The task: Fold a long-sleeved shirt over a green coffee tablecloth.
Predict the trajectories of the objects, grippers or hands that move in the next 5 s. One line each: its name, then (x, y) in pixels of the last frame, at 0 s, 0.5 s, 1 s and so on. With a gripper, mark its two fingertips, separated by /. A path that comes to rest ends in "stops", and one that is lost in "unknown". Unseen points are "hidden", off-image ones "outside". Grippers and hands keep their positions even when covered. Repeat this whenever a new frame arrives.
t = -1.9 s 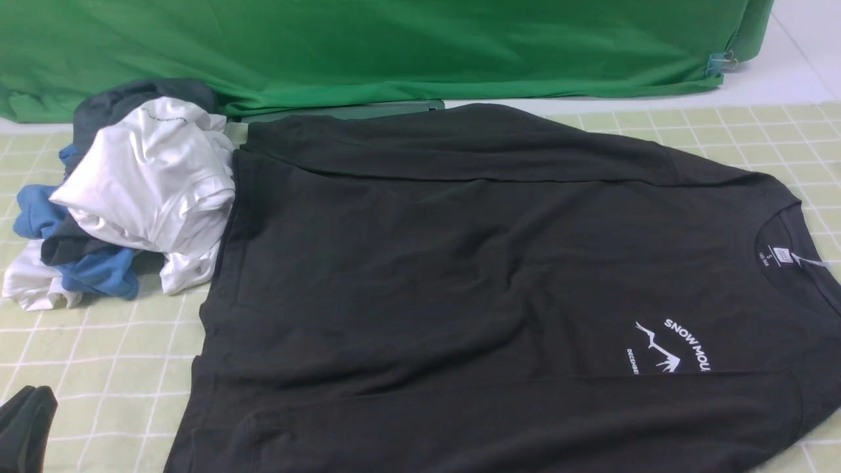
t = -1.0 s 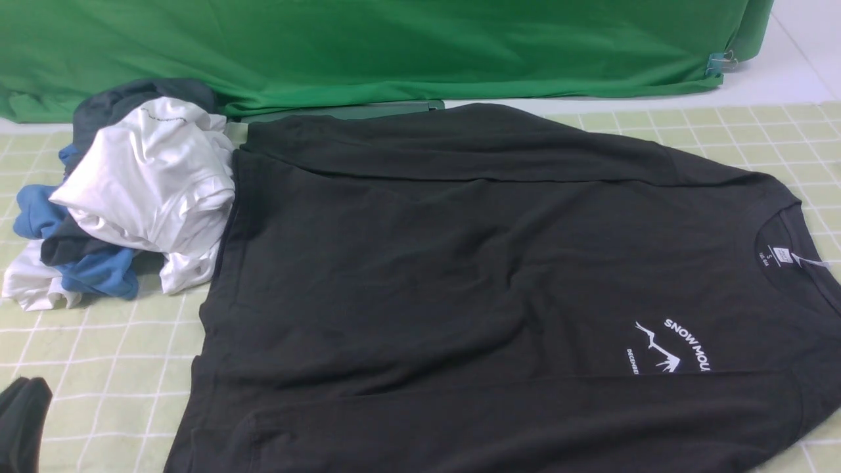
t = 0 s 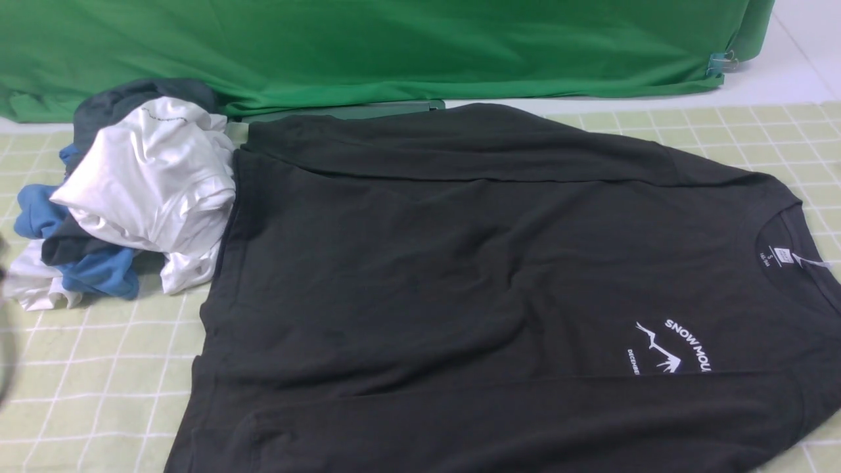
robot's left gripper: outside (202, 408)/(202, 408) (203, 435)/(216, 437) (203, 422)/(257, 437) (217, 449)/(224, 450) (205, 448)/(210, 449) (219, 359)/(226, 361) (219, 182)/(226, 184) (248, 179)/(254, 181) (229, 185)/(270, 204) (275, 103)/(303, 92)
robot's right gripper: outside outside outside (791, 251)/(791, 251) (790, 252)/(790, 251) stops

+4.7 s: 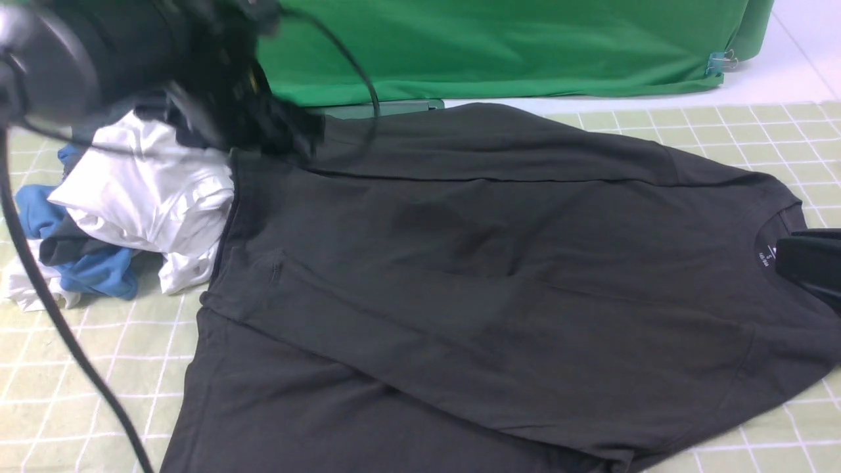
robot's left gripper: (230, 145)/(274, 151) (279, 120)/(304, 109) (278, 161)/(301, 150) (278, 157)/(293, 149) (275, 119)/(276, 118) (284, 79)/(285, 78) (260, 190)/(262, 190) (241, 254)/(243, 254) (249, 282)/(256, 281) (228, 304)/(269, 298) (226, 323)/(265, 323)
robot's right gripper: (785, 254)/(795, 249) (784, 254)/(796, 249) (784, 259)/(797, 253) (784, 260)/(797, 254) (785, 267)/(799, 260) (823, 221)/(840, 213) outside stops

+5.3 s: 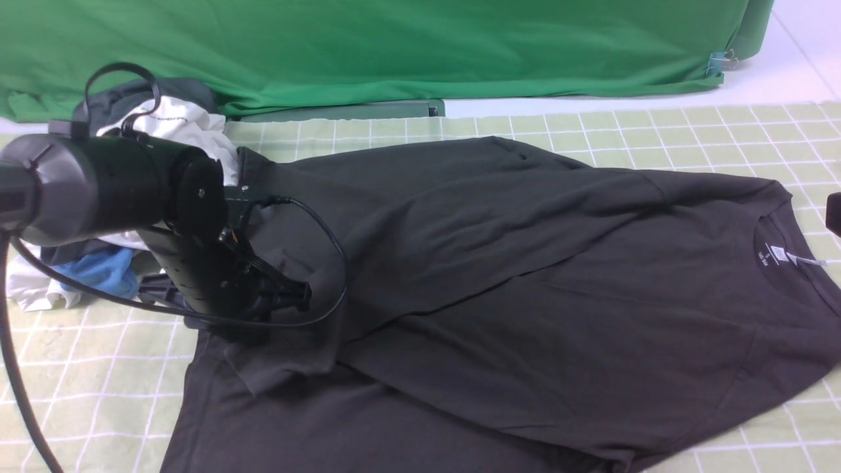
black long-sleeved shirt: (485, 311) (485, 311) (483, 311) (482, 311) (482, 311) (482, 313) (476, 319) (476, 319) (476, 319) (482, 310) (491, 289)
robot's left gripper: (241, 334)/(263, 336) (228, 308)/(231, 309) (203, 291)/(208, 292) (137, 310)/(188, 318) outside outside outside outside outside outside (151, 293)/(152, 293)
robot's right gripper: (837, 209)/outside (836, 211)/outside (835, 214)/outside (835, 220)/outside (834, 217)/outside outside (694, 452)/(711, 433) outside/(649, 464) (603, 470)/(615, 459) outside (657, 334)/(659, 332)

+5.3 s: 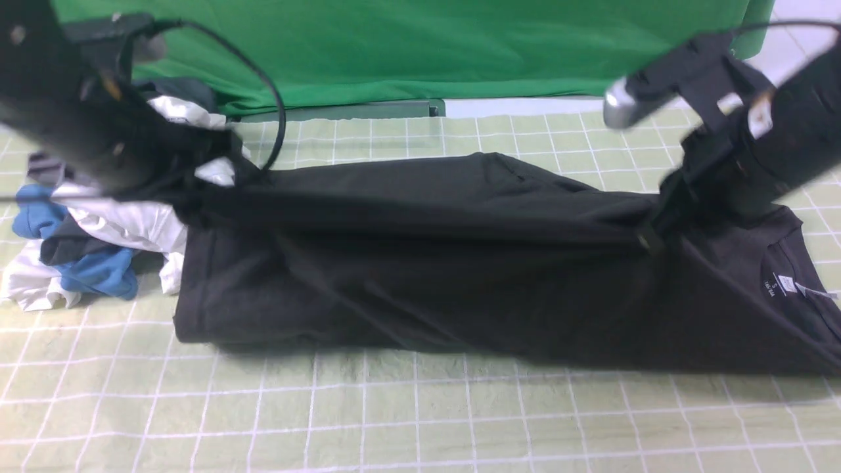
black long-sleeved shirt: (499, 268) (492, 250) (486, 236) stops
robot's left gripper: (188, 195)/(189, 195) (219, 143)/(220, 143) (230, 146)/(242, 143) (205, 89)/(229, 85) (363, 159)/(363, 159) (358, 174)/(359, 174) (328, 116)/(329, 115) (402, 207)/(403, 207) (407, 269)/(408, 270) (403, 284)/(404, 284) (365, 247)/(366, 248)
robot's right gripper: (660, 228)/(662, 226) (587, 148)/(589, 147) (556, 152)/(566, 145) (597, 72)/(607, 67) (687, 123)/(687, 123) (797, 203)/(820, 195) (728, 231)/(764, 219) (738, 236)/(740, 236) (757, 184)/(758, 183) (797, 204)/(840, 188) (827, 198)/outside

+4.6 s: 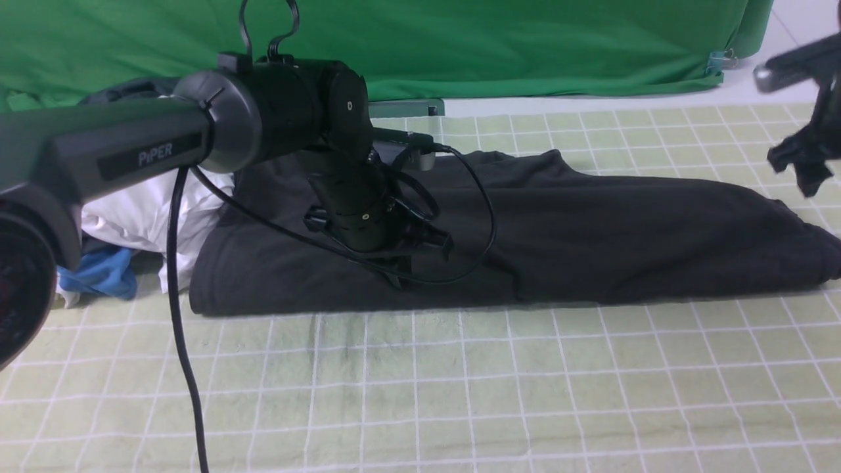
black long-sleeved shirt: (490, 234) (490, 234) (490, 234) (493, 237) (494, 239) (494, 240) (504, 239) (518, 236) stops
robot's left gripper: (405, 281)/(406, 282) (350, 239)/(351, 239) (320, 267)/(321, 267) (322, 270)/(323, 271) (322, 239)/(322, 239) (314, 186)/(315, 186) (312, 189)/(314, 189) (309, 199)/(310, 199) (264, 144)/(266, 144) (260, 134)/(289, 133) (277, 156)/(309, 156)
robot's right gripper: (807, 190)/outside (840, 215)/outside (789, 264)/(834, 272) outside outside (775, 216)/(825, 218) (788, 199)/(793, 199) (837, 203)/outside (803, 186)/outside (785, 185)/(840, 190) (757, 184)/(810, 186)

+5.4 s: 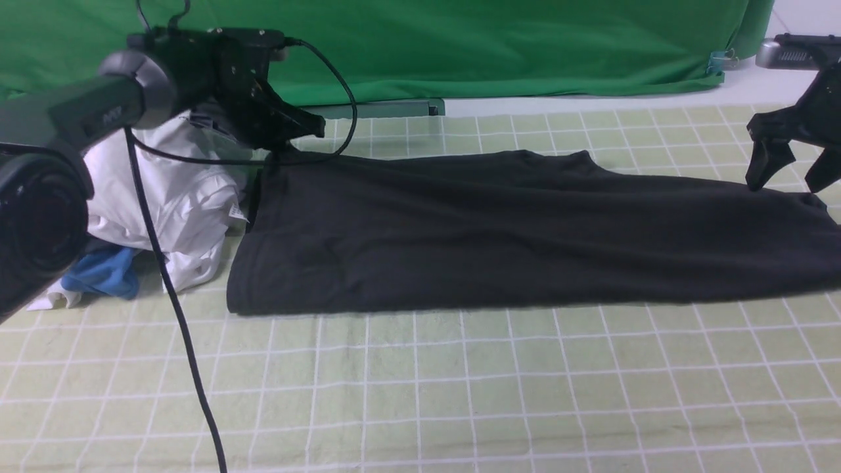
black long-sleeved shirt: (515, 234) (499, 225) (499, 225) (499, 227) (493, 214) (502, 223) (496, 220) (498, 222) stops
robot's left gripper: (281, 141)/(283, 141) (246, 128)/(248, 129) (244, 135)/(246, 135) (240, 145)/(242, 146) (234, 136)/(236, 136) (225, 156)/(242, 159) (162, 76)/(195, 84) (202, 167)/(204, 167) (206, 268)/(250, 266) (232, 299)/(278, 292) (256, 291)/(264, 290)
robot's right gripper: (752, 184)/(804, 186) (706, 169)/(753, 172) (555, 101)/(599, 96) (534, 158)/(560, 154) (547, 121)/(550, 120) (539, 98)/(563, 93) (638, 36)/(639, 35) outside outside (832, 169)/outside (781, 243)/(825, 250)

